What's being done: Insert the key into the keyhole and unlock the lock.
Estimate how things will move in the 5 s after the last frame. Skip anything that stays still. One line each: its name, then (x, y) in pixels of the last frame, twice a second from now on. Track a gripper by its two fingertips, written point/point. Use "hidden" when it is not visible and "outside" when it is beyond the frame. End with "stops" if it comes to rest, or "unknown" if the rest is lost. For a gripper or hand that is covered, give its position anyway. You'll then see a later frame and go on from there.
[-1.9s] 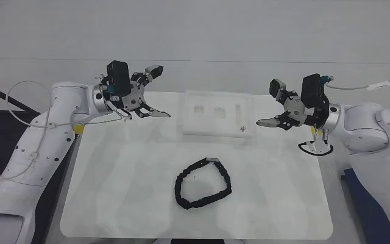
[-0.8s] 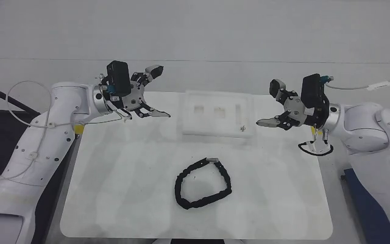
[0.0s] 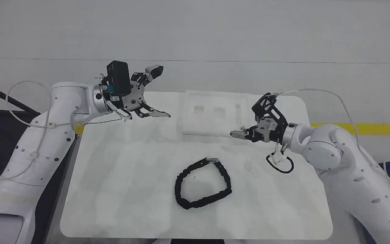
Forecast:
silver key: (243, 128) hidden hidden hidden hidden hidden hidden (242, 127) (243, 123) (244, 116) (253, 117)
robot's right gripper: (231, 135)/(252, 112) (227, 130)/(254, 121) (225, 129)/(251, 123) (223, 131)/(249, 124) (226, 129)/(248, 127) (232, 129)/(245, 128) (234, 128)/(245, 128) (241, 129)/(241, 129) (241, 122)/(242, 122) (241, 113)/(242, 113) (247, 113)/(247, 113)

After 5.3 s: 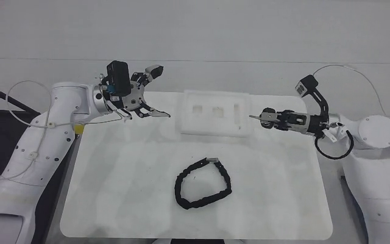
silver key: (258, 118) (265, 121) (267, 121) stops
robot's left gripper: (162, 66)/(169, 117) (162, 66)/(169, 117) (172, 79)/(180, 127) (187, 114)/(195, 152) (198, 134)/(199, 172) (204, 138)/(203, 176) (202, 135)/(204, 172) (206, 141)/(210, 178) (209, 151)/(212, 174) (209, 152)/(211, 172) (211, 158)/(211, 160)
robot's right gripper: (259, 116)/(259, 116) (272, 120)/(272, 120) stops

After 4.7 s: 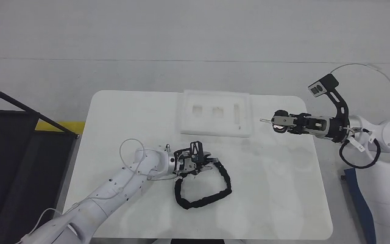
silver key: (270, 121) (270, 121) (270, 123) (270, 132) (270, 137) (271, 138) (268, 143) (262, 147) (259, 150) (258, 147) (258, 146)
black chain lock: (203, 183) (204, 180) (205, 170) (213, 157) (219, 148) (219, 145) (225, 153) (232, 154) (237, 155) stops
robot's left gripper: (209, 154)/(211, 169) (212, 153)/(212, 156) (214, 143)/(214, 146) (217, 140)/(217, 143) (217, 135)/(218, 138) (218, 131)/(219, 135) (226, 139)/(227, 143) (233, 142)/(234, 145) (242, 143)/(242, 146) stops
robot's right gripper: (272, 120)/(272, 120) (272, 120)/(272, 120) (271, 120)/(271, 120) (268, 137)/(268, 137) (271, 136)/(271, 136) (272, 136)/(272, 136) (268, 141)/(268, 141) (262, 145)/(262, 145) (259, 148)/(259, 148) (258, 146)/(258, 146) (259, 143)/(259, 143)

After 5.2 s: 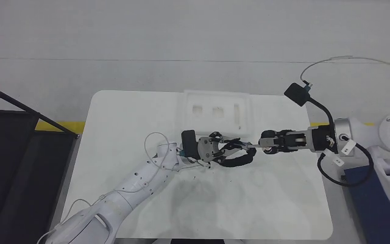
silver key: (258, 146) (258, 143) (257, 143) (257, 143) (256, 143) (256, 142) (257, 135) (258, 133) (258, 137) (255, 137) (254, 136)
robot's left gripper: (241, 141)/(241, 144) (239, 140)/(240, 143) (239, 139)/(240, 142) (238, 138)/(238, 141) stops
robot's right gripper: (258, 143)/(258, 143) (258, 141)/(258, 141) (258, 140)/(258, 140) (257, 140)/(257, 140) (255, 140)/(255, 140) (254, 138)/(255, 138) (256, 130)/(256, 130) (257, 127)/(258, 127) (255, 133)/(255, 133) stops

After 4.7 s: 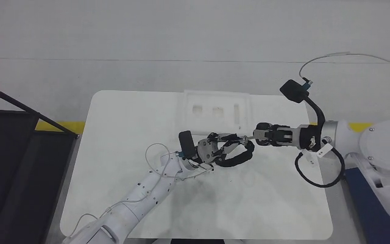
silver key: (254, 137) (253, 136) (252, 137) (252, 137) (251, 139) (250, 142) (248, 144) (249, 141) (251, 137) (252, 136) (253, 135)
robot's left gripper: (237, 136)/(238, 139) (237, 135)/(238, 138) (237, 135)/(238, 138) (237, 136)/(238, 139) (239, 140)/(240, 143) (239, 143)/(240, 146) (240, 146)/(241, 149) (239, 144)/(240, 147) (237, 134)/(238, 137) stops
robot's right gripper: (252, 133)/(253, 133) (252, 133)/(252, 133) (250, 134)/(251, 134) (251, 135)/(251, 135) (250, 136)/(251, 136) (249, 142)/(249, 142) (248, 142)/(248, 142) (244, 136)/(250, 136) (247, 140)/(260, 124) (246, 156)/(263, 125) (244, 170)/(260, 134)

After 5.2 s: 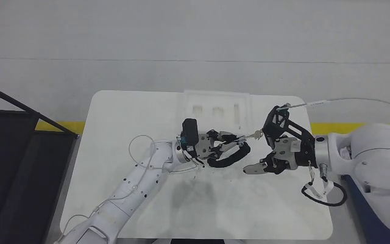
silver key: (254, 135) (253, 138) (250, 137) (246, 137) (244, 139) (245, 141) (246, 145) (247, 152) (246, 156) (245, 158) (232, 173)
black chain lock: (229, 152) (229, 153) (227, 152) (223, 152) (219, 153) (219, 154) (220, 156) (221, 159) (222, 163) (224, 168) (218, 177)
robot's left gripper: (237, 137)/(237, 140) (238, 139)/(239, 142) (235, 139)/(235, 142) (230, 138)/(231, 141) (229, 140)/(230, 143) (230, 141)/(230, 144) (231, 143)/(231, 146) (233, 147)/(233, 150) (233, 151)/(233, 154) (233, 153)/(233, 156) (225, 154)/(225, 154)
robot's right gripper: (245, 173)/(260, 137) (243, 176)/(256, 139) (247, 156)/(262, 128) (247, 155)/(261, 120) (250, 167)/(255, 120) (247, 149)/(250, 130) (248, 149)/(249, 140) (245, 157)/(245, 156) (244, 161)/(244, 160) (241, 163)/(241, 162) (254, 158)/(264, 141)

